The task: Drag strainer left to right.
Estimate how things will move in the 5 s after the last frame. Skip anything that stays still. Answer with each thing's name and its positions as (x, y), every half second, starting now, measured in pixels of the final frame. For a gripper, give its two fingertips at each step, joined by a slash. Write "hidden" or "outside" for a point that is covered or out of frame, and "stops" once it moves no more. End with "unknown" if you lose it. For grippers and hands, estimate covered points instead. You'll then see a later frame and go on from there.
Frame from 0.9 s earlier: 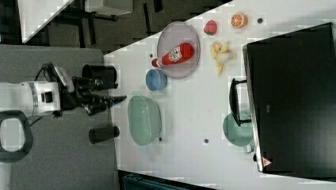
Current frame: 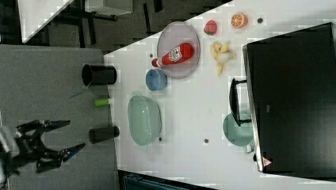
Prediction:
green oval strainer: (144, 120) (144, 120) (144, 120) (146, 121) (147, 122) (150, 119) (156, 116) (169, 116) (182, 115) (190, 114) (195, 113)
black robot gripper: (70, 122)/(85, 144) (94, 121)/(103, 141) (118, 119)/(122, 137) (135, 117)/(138, 135) (151, 114)/(153, 132) (156, 110)/(158, 129) (161, 106)/(163, 126) (175, 104)/(177, 126) (190, 102)/(191, 125) (199, 101)/(200, 125) (206, 100)/(207, 124)

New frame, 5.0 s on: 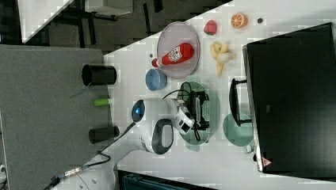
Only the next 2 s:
black robot gripper: (207, 100)/(208, 124) (176, 98)/(182, 122) (145, 97)/(155, 121) (117, 101)/(130, 126) (106, 107)/(117, 134)

